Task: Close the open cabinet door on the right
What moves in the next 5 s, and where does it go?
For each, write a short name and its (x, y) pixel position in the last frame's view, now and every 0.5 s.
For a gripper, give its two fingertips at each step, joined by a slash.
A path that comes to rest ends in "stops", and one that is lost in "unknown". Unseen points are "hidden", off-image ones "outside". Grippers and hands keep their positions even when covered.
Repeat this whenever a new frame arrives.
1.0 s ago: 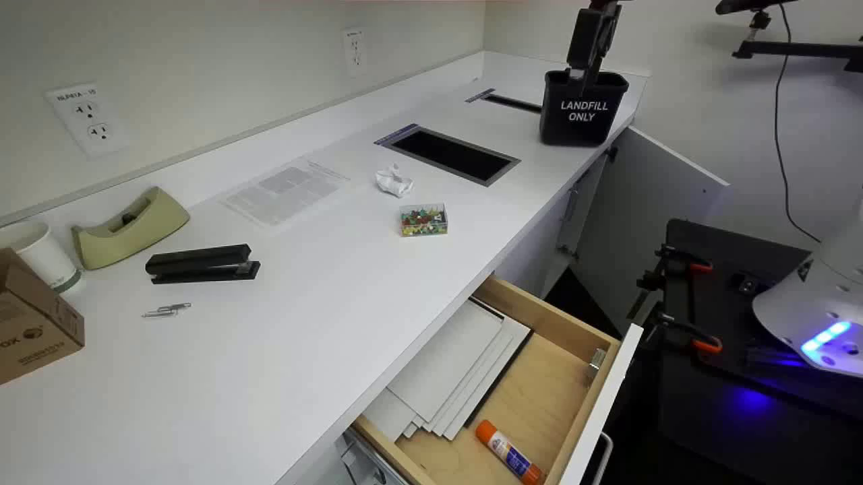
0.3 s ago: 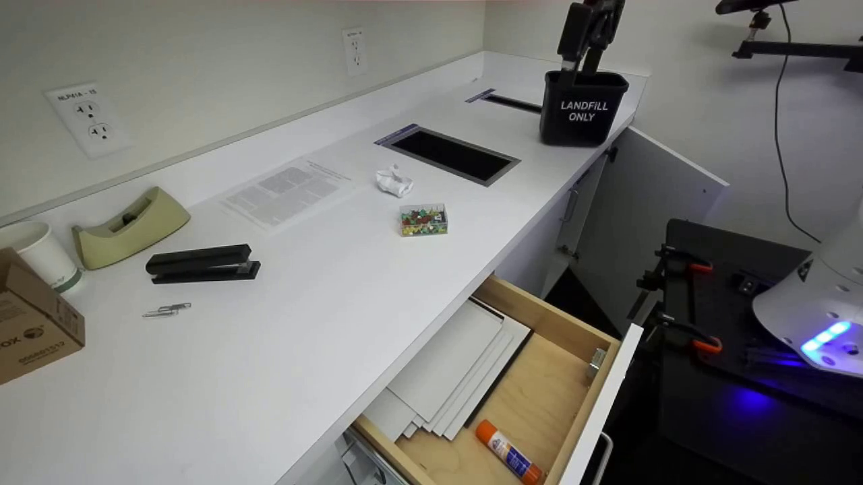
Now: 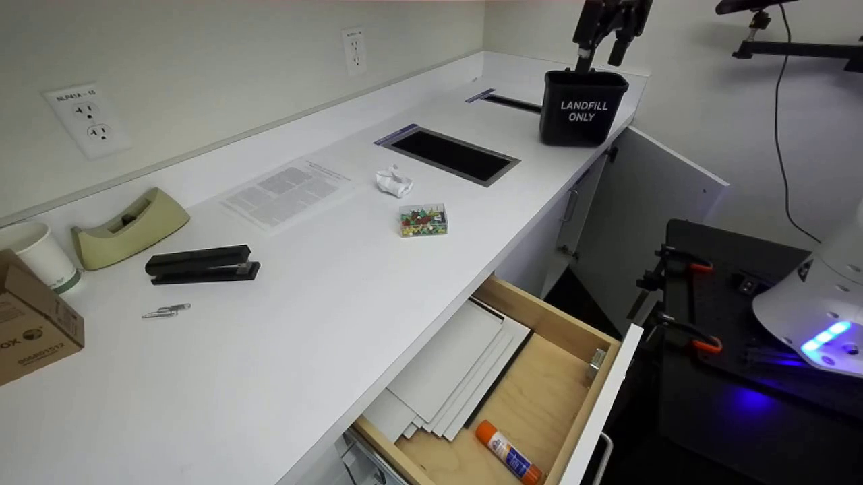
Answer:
gripper: (611, 64)/(582, 72) (669, 70)/(631, 78) (681, 75)/(642, 82) (735, 108)/(692, 103) (746, 117)/(704, 107) (762, 120)/(718, 108) (771, 143)/(743, 130) (747, 151)/(742, 148) (737, 168)/(736, 167) (716, 179)/(715, 179) (694, 186)/(693, 185)

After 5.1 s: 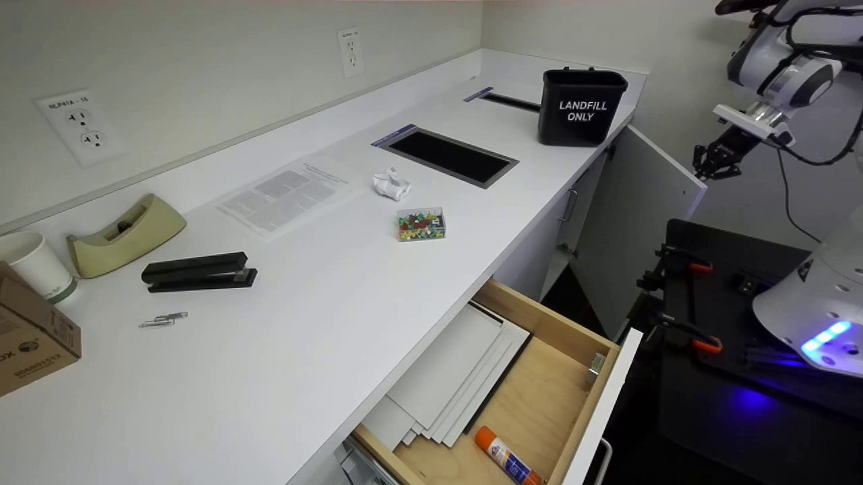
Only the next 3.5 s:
white cabinet door: (634, 229) (612, 227) (598, 223) (589, 220) (583, 218) stops
gripper: (690, 186)/(689, 185) (653, 188)/(653, 188) (621, 186)/(621, 185) (613, 182)/(612, 182) (601, 178)/(600, 178) (604, 175)/(603, 175) (650, 164)/(649, 164) (672, 144)/(671, 144)

